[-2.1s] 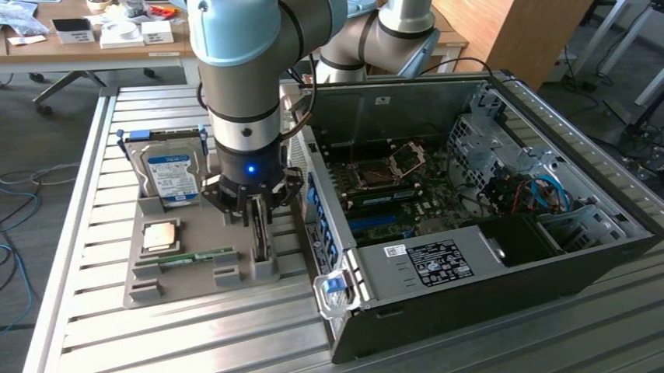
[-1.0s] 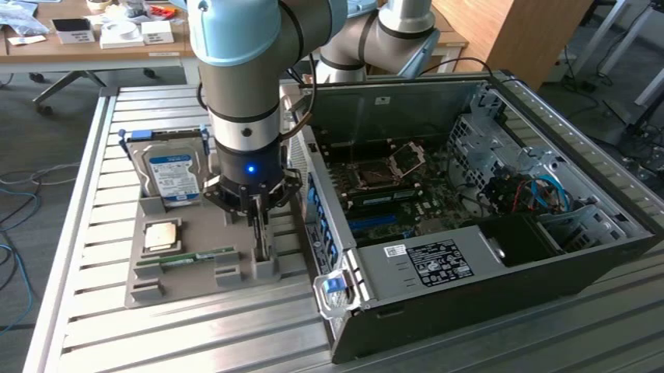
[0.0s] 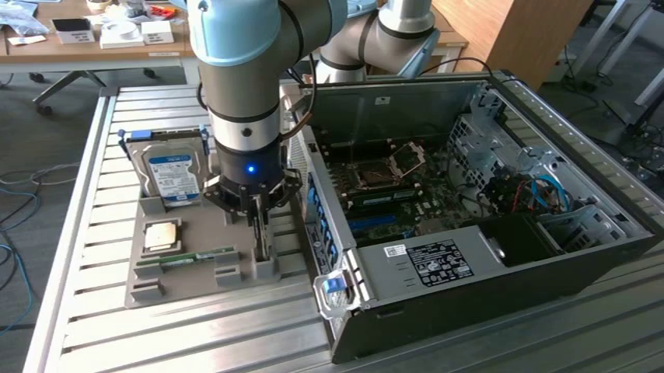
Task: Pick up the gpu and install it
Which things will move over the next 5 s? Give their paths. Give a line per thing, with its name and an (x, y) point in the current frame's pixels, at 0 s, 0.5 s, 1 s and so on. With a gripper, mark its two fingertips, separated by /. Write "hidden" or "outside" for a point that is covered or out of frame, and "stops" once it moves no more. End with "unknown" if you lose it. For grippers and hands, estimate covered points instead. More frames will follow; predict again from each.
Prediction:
graphics card: (259, 222) (259, 222) (259, 221) (259, 220) (259, 216) (258, 209) (257, 200) (256, 190) (256, 180) (255, 170) (255, 162)
gripper: (264, 220)/(253, 221) (264, 219)/(253, 221) (264, 219)/(253, 221) (264, 217)/(253, 219) (264, 212)/(252, 214) (263, 205)/(252, 207) (263, 196)/(251, 198) (262, 187)/(249, 188) (261, 177)/(249, 179) (261, 168)/(248, 170) (261, 160)/(247, 161)

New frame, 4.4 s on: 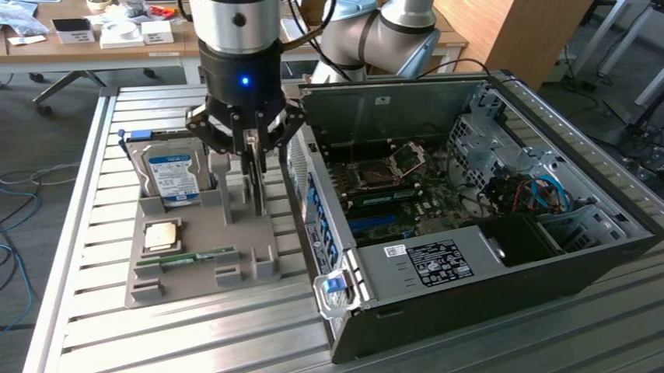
graphics card: (255, 172) (255, 164) (255, 155) (254, 147) (254, 138) (254, 129) (253, 119) (253, 110) stops
gripper: (261, 170)/(248, 171) (261, 161)/(247, 163) (260, 153)/(247, 154) (260, 144)/(246, 145) (260, 136)/(246, 138) (260, 127)/(245, 129) (260, 117)/(244, 119) (259, 109)/(244, 111) stops

